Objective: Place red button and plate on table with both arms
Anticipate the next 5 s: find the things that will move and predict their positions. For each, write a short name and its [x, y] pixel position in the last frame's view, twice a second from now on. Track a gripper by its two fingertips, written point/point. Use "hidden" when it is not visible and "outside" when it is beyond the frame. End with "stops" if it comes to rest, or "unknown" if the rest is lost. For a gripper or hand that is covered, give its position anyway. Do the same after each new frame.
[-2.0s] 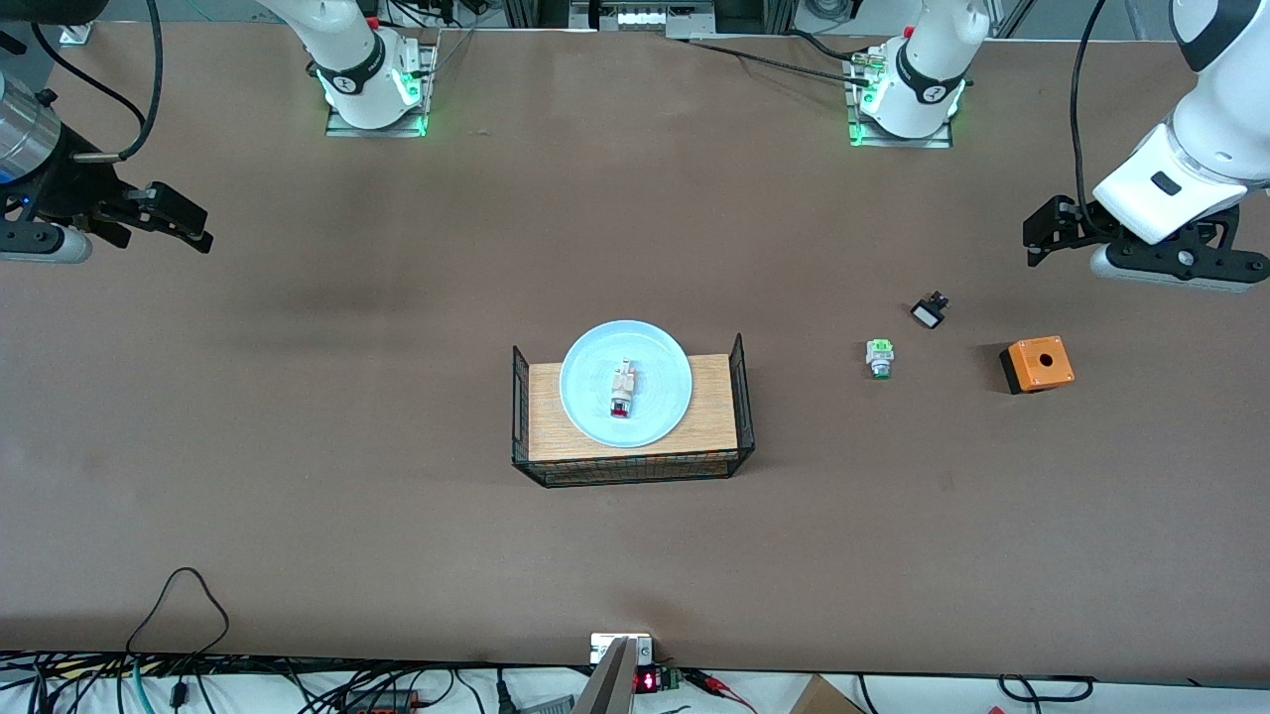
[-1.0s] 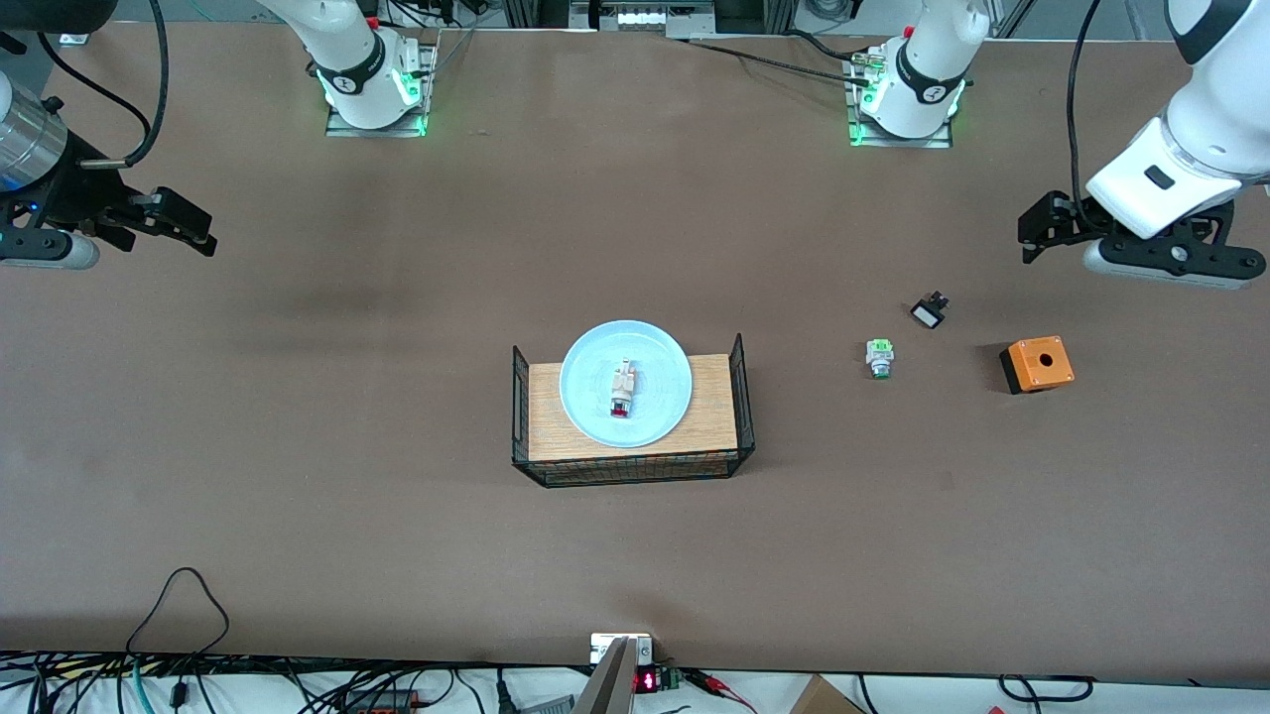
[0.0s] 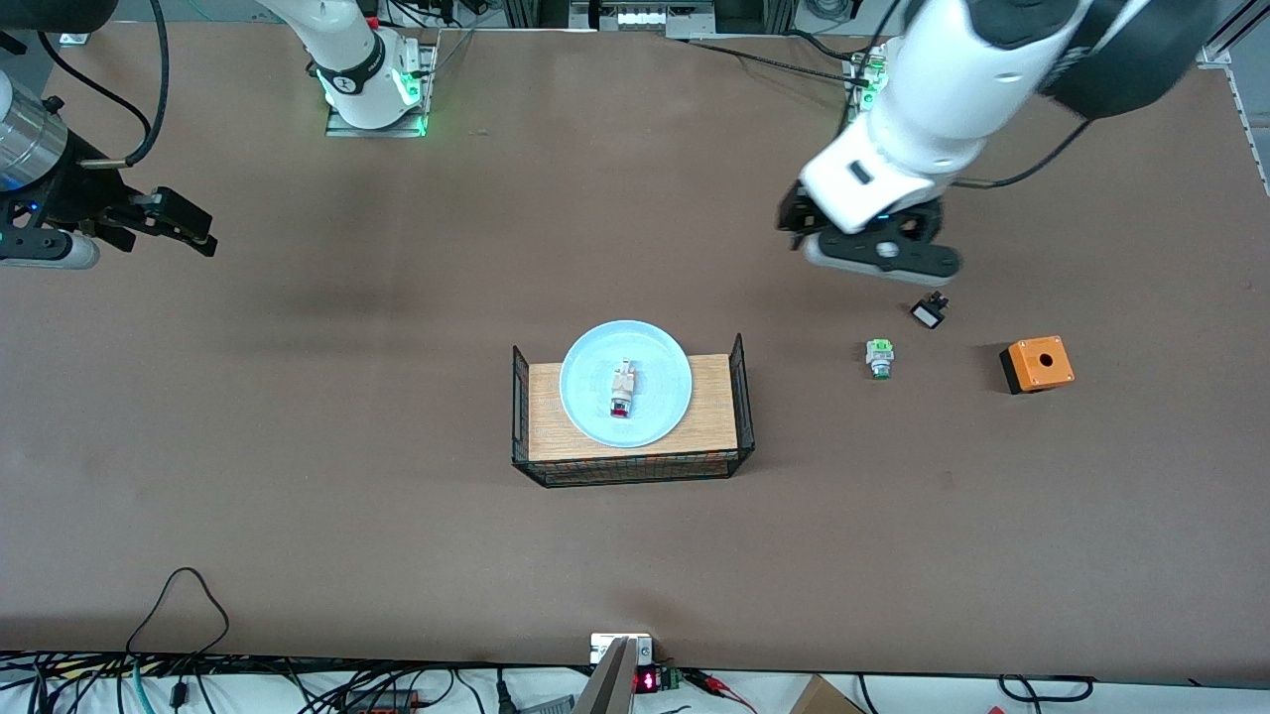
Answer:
red push button: [621, 389] [621, 389] [621, 389] [621, 389] [620, 391] [620, 393] [685, 376] [837, 396] [897, 400] [956, 404] [988, 407]
robot's left gripper: [795, 244]/[872, 257] [668, 308]/[738, 319] [613, 358]/[678, 368] [593, 378]/[655, 384] [596, 377]/[640, 382] [605, 383]/[626, 386] [664, 354]/[688, 354] [846, 379]/[873, 379] [972, 408]/[996, 410] [974, 414]/[995, 418] [965, 400]/[1013, 408]
robot's right gripper: [134, 245]/[209, 250] [138, 248]/[213, 253] [137, 255]/[213, 255] [133, 254]/[209, 254] [134, 254]/[209, 254] [137, 254]/[213, 254] [204, 252]/[281, 240] [337, 240]/[410, 214] [468, 251]/[528, 215] [567, 285]/[607, 247] [613, 323]/[645, 285]

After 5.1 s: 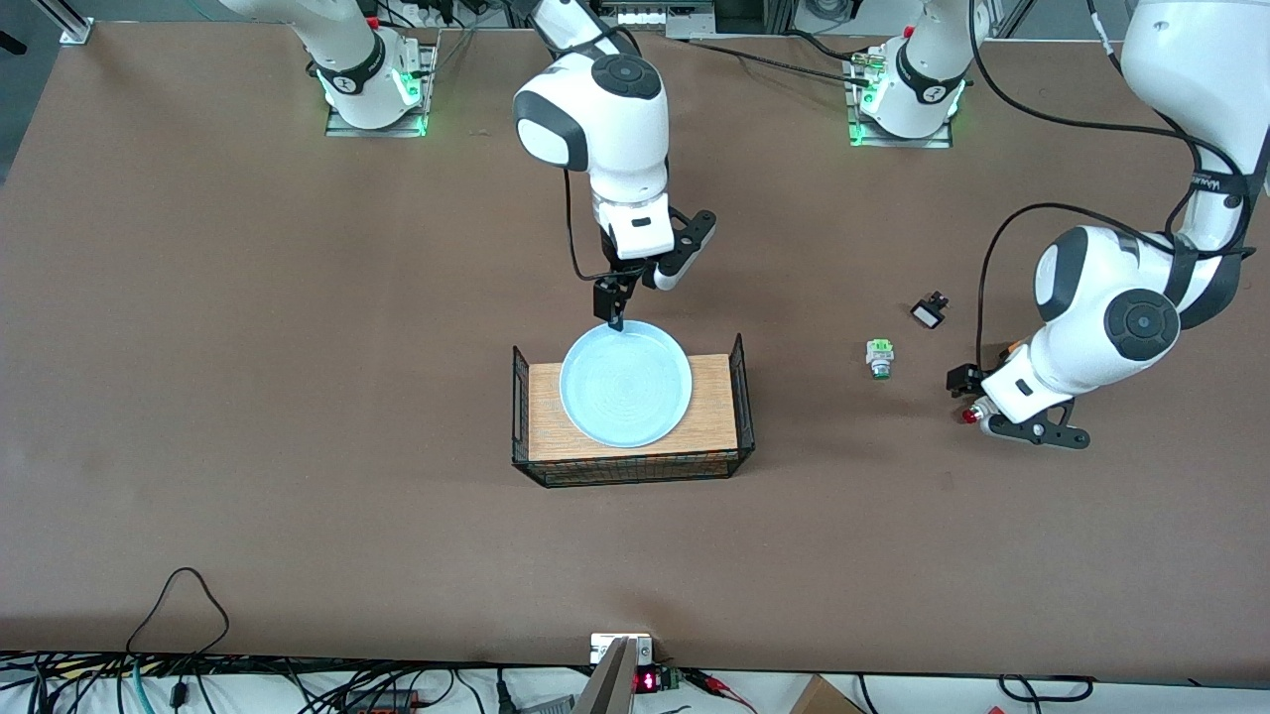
light blue plate: [625, 383] [625, 383] [625, 383] [622, 378] [610, 350] [533, 323] [409, 353] [319, 386] [310, 385] [323, 377] [332, 379]
robot's left gripper: [957, 393]/[1013, 403] [962, 387]/[1026, 397] [961, 363]/[1034, 380] [1001, 322]/[1079, 336] [1023, 281]/[1100, 295] [1028, 271]/[1106, 285] stops
robot's right gripper: [616, 327]/[647, 289] [629, 345]/[653, 310] [643, 342]/[652, 327] [652, 333]/[652, 333] [656, 303]/[657, 302] [586, 256]/[586, 255] [443, 302]/[444, 301] [365, 342]/[366, 341] [348, 346]/[349, 346] [375, 360]/[376, 360] [380, 368]/[382, 367]

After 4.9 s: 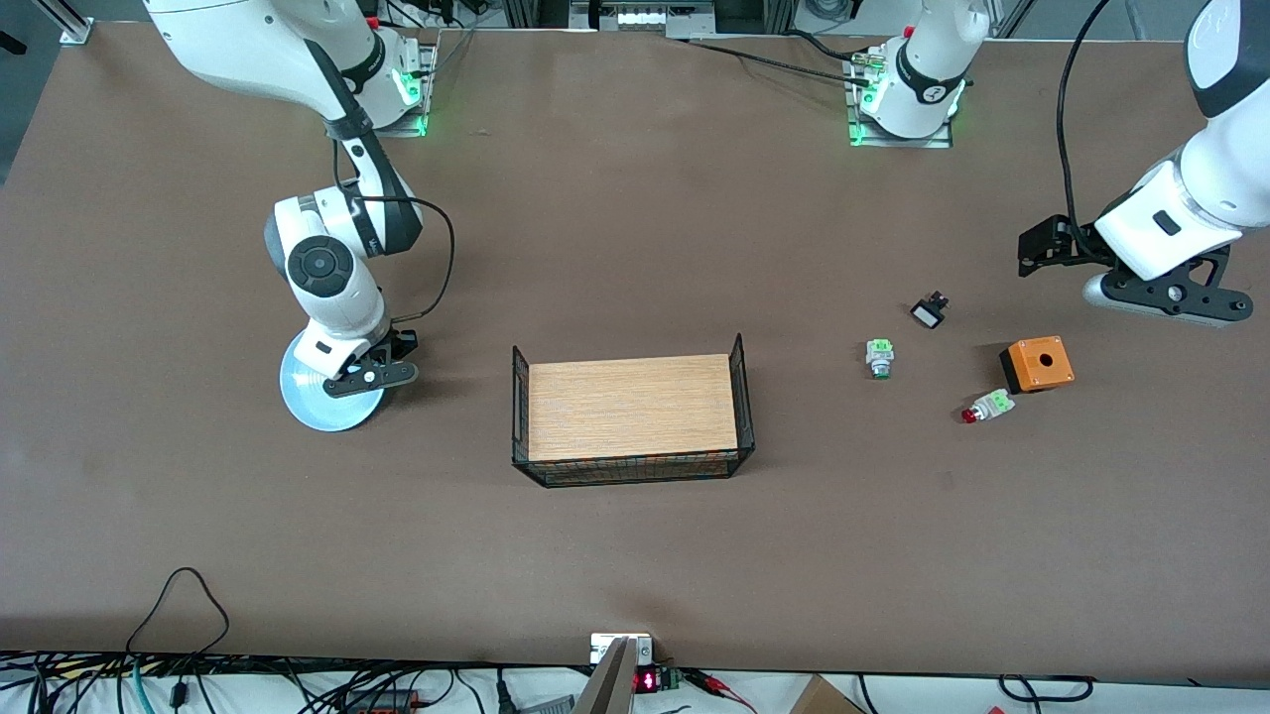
robot's right gripper: [381, 365]/[383, 365] [341, 372]/[369, 369] [298, 368]/[360, 362] [235, 342]/[302, 340] [186, 308]/[257, 308] [160, 266]/[231, 269] [156, 251]/[229, 255] [107, 211]/[187, 216] [113, 228]/[192, 233] [115, 258]/[193, 263] [112, 248]/[191, 253]

